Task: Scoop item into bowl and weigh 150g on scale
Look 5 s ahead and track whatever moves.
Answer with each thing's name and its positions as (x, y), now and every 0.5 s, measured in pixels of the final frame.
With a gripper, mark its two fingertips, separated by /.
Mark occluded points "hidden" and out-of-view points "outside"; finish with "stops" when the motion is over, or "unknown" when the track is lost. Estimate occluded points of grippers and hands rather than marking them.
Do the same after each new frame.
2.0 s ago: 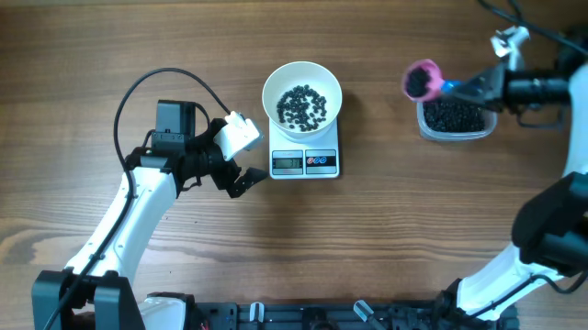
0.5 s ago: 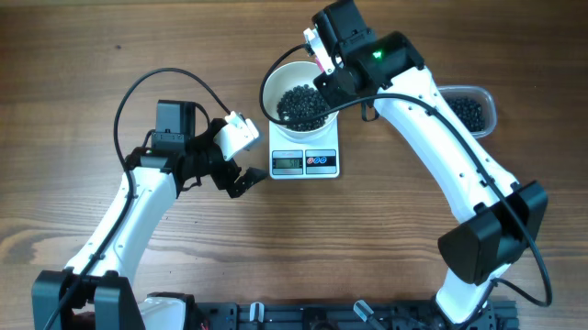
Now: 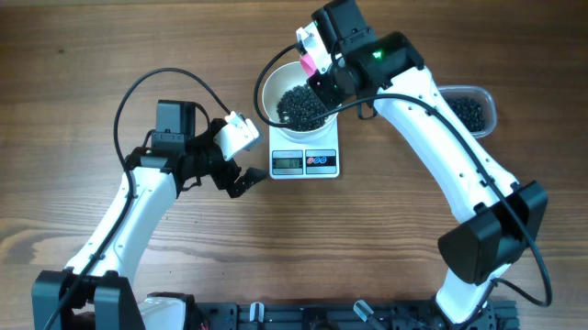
pink scoop with blue handle: (315, 72) (339, 59) (376, 56) (463, 94) (468, 111) (450, 111) (451, 109) (463, 105) (455, 83) (390, 78) (330, 92)
robot's right gripper: (327, 81)/(329, 80) (320, 82)/(321, 81) (400, 63)/(402, 63) (488, 101)/(489, 101) (474, 110)/(476, 110) (451, 108)/(453, 108) (449, 110)/(450, 110) (494, 110)/(495, 110) (483, 88)/(484, 89) (408, 80)/(408, 80) (353, 90)/(353, 90)

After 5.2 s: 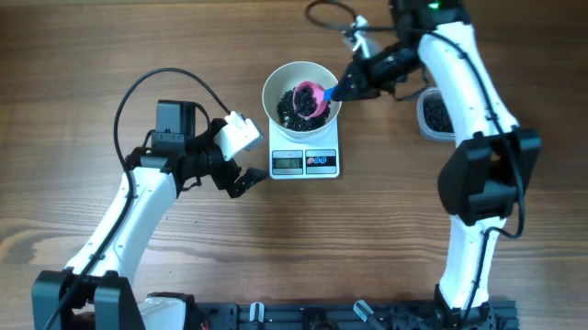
pink scoop with blue handle: (313, 98) (316, 101) (316, 82) hidden (311, 72) (326, 62) (382, 30) (474, 67) (469, 110) (454, 112) (445, 114)
robot's right gripper: (334, 97)/(335, 97) (329, 100)/(330, 100) (326, 84)/(327, 83) (328, 80)/(329, 80) (323, 80)/(324, 79) (326, 75)/(327, 75) (404, 39)/(405, 39) (485, 75)/(486, 75) (475, 112)/(476, 112) (458, 113)/(460, 113) (441, 126)/(442, 126)

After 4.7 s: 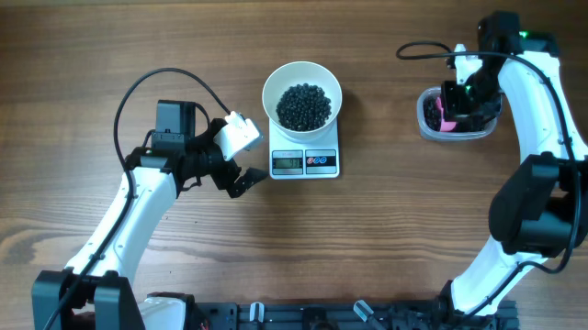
pink scoop with blue handle: (448, 113) (442, 115) (455, 110) (467, 103) (400, 94) (320, 88) (313, 85) hidden hidden (394, 47) hidden
robot's right gripper: (447, 120)/(448, 120) (445, 126)/(446, 126) (485, 124)/(486, 125) (484, 118)/(485, 119) (416, 106)/(416, 106) (339, 100)/(340, 100) (329, 95)/(330, 94) (327, 89)/(327, 88) (330, 93)/(331, 92) (449, 76)/(450, 76) (463, 121)/(464, 121)

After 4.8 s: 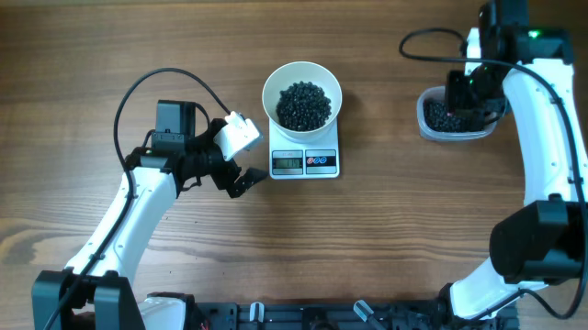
pink scoop with blue handle: hidden hidden hidden hidden (457, 115) (460, 109) (453, 101) (418, 91) (350, 79) (313, 72) (314, 71)
robot's right gripper: (459, 109)/(460, 109) (476, 119)/(477, 119) (452, 129)/(453, 129) (447, 130)/(448, 130) (460, 128)/(461, 128) (474, 126)/(474, 127) (466, 120)/(467, 120) (421, 105)/(422, 105) (346, 80)/(347, 80) (330, 92)/(331, 92) (329, 93)/(330, 92)

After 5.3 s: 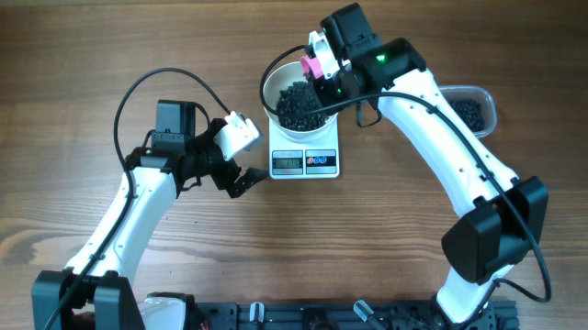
pink scoop with blue handle: (314, 71) hidden hidden (363, 59) (441, 96) (456, 116) (454, 116) (447, 115) (456, 104) (447, 90) (391, 73)
robot's right gripper: (327, 94)/(328, 94) (321, 94)/(321, 94) (322, 89)/(323, 88) (390, 76)/(391, 76) (446, 111)/(447, 111) (460, 124)/(461, 124) (451, 124)/(452, 124) (454, 124)/(455, 124) (477, 122)/(478, 122) (473, 104)/(473, 105) (398, 95)/(398, 95)

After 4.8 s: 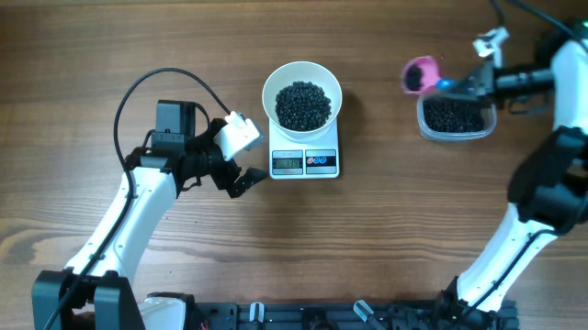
pink scoop with blue handle: (425, 77) (340, 68) (324, 75) (311, 80) (309, 76) (309, 76) (312, 71) (359, 55) (436, 34) (471, 49) (468, 80)
robot's right gripper: (441, 94)/(442, 94) (358, 80)/(358, 80) (326, 93)/(327, 93) (325, 94)/(326, 94) (323, 94)/(323, 93) (323, 93)/(323, 93) (328, 85)/(329, 85) (349, 77)/(349, 77) (455, 57)/(455, 57) (481, 71)/(482, 71) (474, 94)/(475, 95)

